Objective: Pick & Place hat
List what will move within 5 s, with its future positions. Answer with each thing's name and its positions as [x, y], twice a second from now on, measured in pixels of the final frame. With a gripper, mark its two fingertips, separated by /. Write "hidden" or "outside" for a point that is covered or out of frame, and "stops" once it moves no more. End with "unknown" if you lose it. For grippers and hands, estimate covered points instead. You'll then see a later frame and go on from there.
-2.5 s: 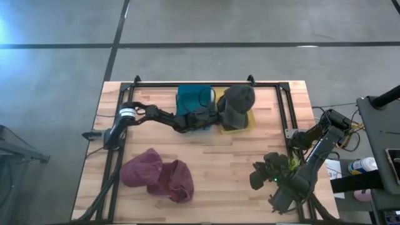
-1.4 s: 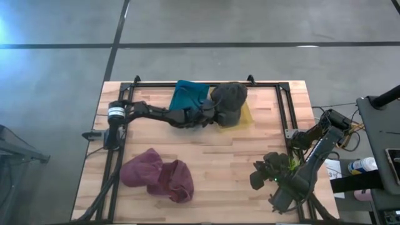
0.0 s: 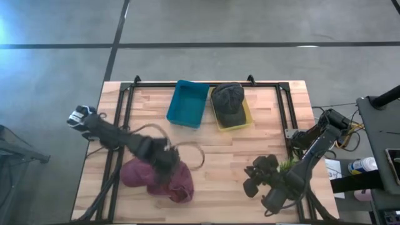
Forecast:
maroon cap: [172, 181] [172, 181] [173, 173] [183, 169] [193, 171] [198, 173] [202, 175] [207, 178] [212, 179] [212, 173] [207, 157]
robot's left gripper: [167, 163]/[167, 169] [161, 196]/[160, 201] [161, 181]/[161, 186] [170, 185]/[170, 185] [185, 191]/[185, 191] [177, 183]/[177, 183] [182, 191]/[182, 191] [187, 187]/[187, 187] [193, 186]/[193, 186] [195, 186]/[195, 186] [193, 167]/[193, 167]
robot's right gripper: [245, 170]/[246, 168] [240, 170]/[242, 168] [239, 172]/[240, 171] [238, 176]/[239, 174] [239, 183]/[240, 180] [240, 182]/[241, 179] [238, 178]/[238, 167] [232, 183]/[231, 170] [230, 187]/[229, 174] [231, 169]/[231, 161] [244, 159]/[245, 148]

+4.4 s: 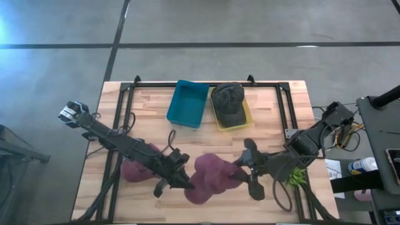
maroon cap: [214, 177] [207, 156] [208, 159] [205, 169] [202, 176] [200, 176] [201, 178] [202, 179] [207, 179] stops
robot's left gripper: [194, 187]/[194, 187] [192, 169]/[192, 169] [195, 166]/[195, 166] [193, 175]/[193, 175] [191, 184]/[191, 184] [189, 183]/[189, 183] [188, 185]/[188, 185] [191, 185]/[191, 185] [196, 186]/[196, 186] [200, 185]/[200, 185] [196, 185]/[196, 185]
robot's right gripper: [229, 176]/[228, 167] [244, 159]/[245, 148] [240, 168]/[242, 158] [221, 187]/[221, 178] [213, 182]/[214, 178] [213, 194]/[213, 187] [212, 179]/[214, 173] [213, 178]/[213, 171] [214, 192]/[213, 184] [211, 198]/[210, 190] [217, 188]/[217, 180]

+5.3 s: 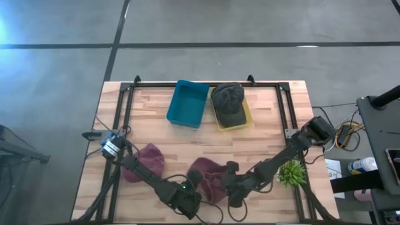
maroon cap: [209, 179] [210, 179] [214, 178] [215, 162] [211, 148] [201, 134] [197, 136] [197, 141] [196, 141] [195, 142] [192, 129]
robot's left gripper: [196, 184]/[196, 184] [196, 185]/[196, 185] [201, 182]/[201, 182] [203, 174]/[203, 174] [197, 161]/[197, 161] [188, 143]/[188, 143] [181, 144]/[181, 144] [181, 146]/[181, 146] [181, 146]/[181, 146] [181, 146]/[181, 147] [182, 135]/[183, 136]
robot's right gripper: [220, 190]/[220, 182] [224, 194]/[224, 186] [228, 184]/[228, 176] [244, 171]/[244, 163] [240, 164]/[239, 157] [228, 149]/[228, 141] [227, 142]/[228, 134] [224, 138]/[225, 130] [216, 138]/[216, 131] [209, 136]/[208, 133] [206, 123]/[206, 122]

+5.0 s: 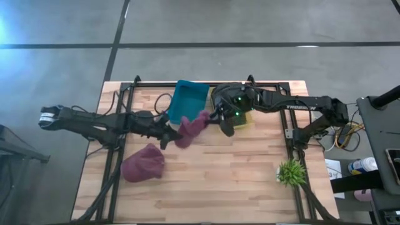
maroon cap: [192, 129] [182, 112] [183, 108] [188, 95] [187, 96] [189, 105] stops
maroon cap: [143, 164] [143, 164] [143, 164] [143, 164] [143, 164] [143, 164] [143, 164] [143, 164] [143, 164] [148, 167] [183, 170]
robot's left gripper: [182, 135]/[183, 136] [171, 120]/[171, 121] [172, 108]/[176, 111] [164, 104]/[168, 108] [164, 103]/[168, 107] [164, 102]/[168, 106] [164, 102]/[168, 106] [163, 105]/[167, 109] [152, 137]/[155, 142] [142, 166]/[144, 172] [186, 169]/[188, 174]
robot's right gripper: [206, 123]/[206, 122] [196, 106]/[196, 104] [191, 97]/[191, 96] [194, 87]/[195, 86] [188, 93]/[189, 92] [186, 99]/[186, 98] [188, 96]/[190, 92] [192, 91]/[195, 84] [195, 125]/[195, 117] [210, 155]/[210, 146] [220, 170]/[222, 161]

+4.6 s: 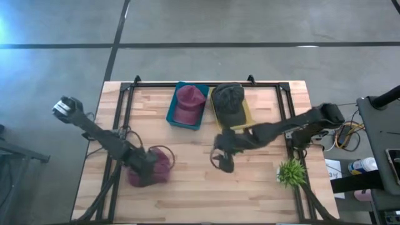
maroon cap: [149, 168] [192, 171] [193, 170] [196, 167] [198, 164] [199, 164] [204, 162] [205, 161] [205, 160] [205, 157] [205, 144]
robot's left gripper: [149, 170]/[151, 175] [185, 171]/[186, 177] [176, 178]/[177, 184] [181, 171]/[183, 177] [181, 169]/[183, 176] [182, 169]/[184, 175] [188, 165]/[189, 171] [189, 164]/[190, 170] [190, 163]/[191, 169] [190, 162]/[192, 168] [183, 154]/[186, 159]
robot's right gripper: [212, 158]/[213, 149] [221, 172]/[223, 164] [217, 165]/[222, 163] [212, 161]/[216, 160] [211, 158]/[216, 157] [210, 157]/[214, 157] [214, 160]/[219, 160] [211, 159]/[215, 158] [214, 156]/[214, 156] [208, 151]/[208, 150] [201, 147]/[201, 147]

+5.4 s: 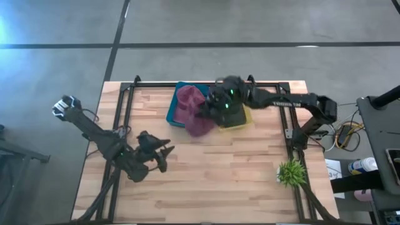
maroon cap: [200, 117] [188, 105] stops
robot's left gripper: [171, 141]/[175, 146] [162, 119]/[166, 123] [159, 110]/[165, 114] [161, 109]/[166, 113] [168, 116]/[173, 120] [165, 98]/[171, 102] [167, 89]/[172, 92] [171, 94]/[175, 97] [175, 97]/[178, 101] [164, 95]/[168, 98] [163, 110]/[167, 113]
robot's right gripper: [195, 117]/[195, 117] [184, 102]/[184, 102] [182, 98]/[182, 98] [185, 101]/[185, 101] [184, 103]/[185, 101] [189, 98]/[190, 91] [200, 95]/[201, 88] [204, 107]/[205, 100] [198, 109]/[200, 102] [201, 109]/[202, 102] [211, 121]/[213, 112]

